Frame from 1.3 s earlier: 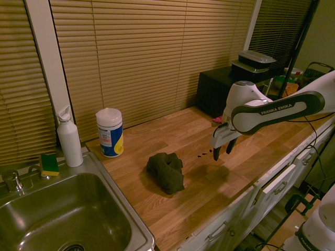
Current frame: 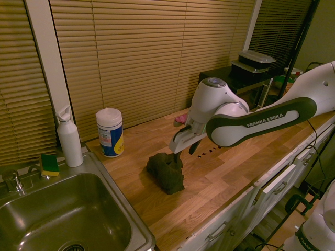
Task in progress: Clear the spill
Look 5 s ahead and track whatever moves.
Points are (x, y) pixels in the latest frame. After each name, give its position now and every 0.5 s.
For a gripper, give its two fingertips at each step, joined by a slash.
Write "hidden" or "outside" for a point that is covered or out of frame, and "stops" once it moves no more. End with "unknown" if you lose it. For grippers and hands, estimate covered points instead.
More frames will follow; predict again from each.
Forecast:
dark green cloth: (166, 172) (166, 172) (167, 172) (167, 172) (168, 172) (173, 169) (182, 165) (195, 158) (204, 154) (213, 149) (221, 144)
gripper: (188, 155)/(174, 163) (172, 160)/(158, 170) (171, 163)/(157, 173) (171, 163)/(156, 173) (170, 164)/(160, 170) (171, 161)/(166, 164) (185, 158)/(183, 159) (196, 153)/(194, 154) (209, 147)/(206, 148) (223, 141)/(221, 141) (225, 139)/(222, 140)

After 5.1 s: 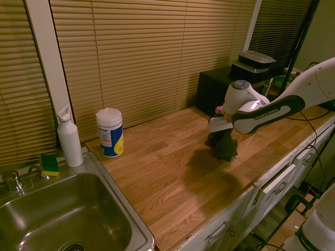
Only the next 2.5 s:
dark green cloth: (222, 143) (204, 150) (186, 157) (173, 163) (165, 167) (164, 168)
gripper: (222, 140)/(220, 140) (207, 144)/(205, 145) (186, 150)/(184, 151) (169, 156)/(167, 158) (162, 160)/(159, 161) (161, 158)/(155, 161)

